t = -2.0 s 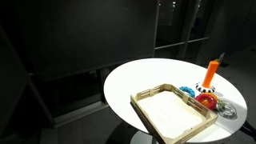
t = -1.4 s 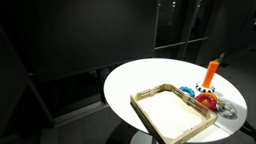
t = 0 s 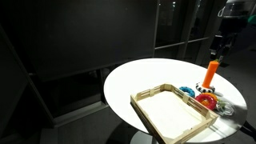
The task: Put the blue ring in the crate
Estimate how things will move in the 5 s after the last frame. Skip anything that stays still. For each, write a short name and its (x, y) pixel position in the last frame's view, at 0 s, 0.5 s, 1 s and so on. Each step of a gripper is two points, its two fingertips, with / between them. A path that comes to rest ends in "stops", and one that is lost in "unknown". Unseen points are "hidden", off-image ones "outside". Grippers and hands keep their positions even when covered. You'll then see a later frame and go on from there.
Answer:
gripper: (224, 57)/(213, 60) (222, 60)/(211, 64) (217, 63)/(207, 66) (210, 72)/(199, 76) (206, 79)/(196, 83) (203, 84)/(194, 88) (201, 86)/(191, 90) (198, 86)/(189, 91) (197, 87)/(187, 91) (197, 87)/(187, 91) (195, 89)/(187, 92)

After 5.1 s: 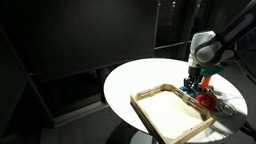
blue ring: (187, 92) (187, 88) (186, 82) (186, 76) (186, 71) (179, 79) (174, 88) (170, 97) (168, 102) stops
gripper: (195, 89)/(188, 92) (192, 88)/(189, 89) (191, 79)/(188, 81) (190, 72)/(187, 74) (191, 70)/(187, 71) (183, 77)/(180, 78) (178, 89)/(175, 90) (174, 97)/(171, 100) (172, 98)/(170, 101) (173, 99)/(169, 102) (174, 93)/(166, 100)

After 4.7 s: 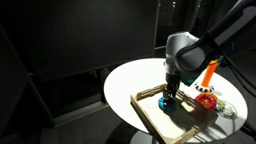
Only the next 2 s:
gripper: (174, 97)/(168, 102) (175, 89)/(167, 96) (184, 81)/(176, 87) (203, 73)/(193, 79) (218, 65)/(207, 70)

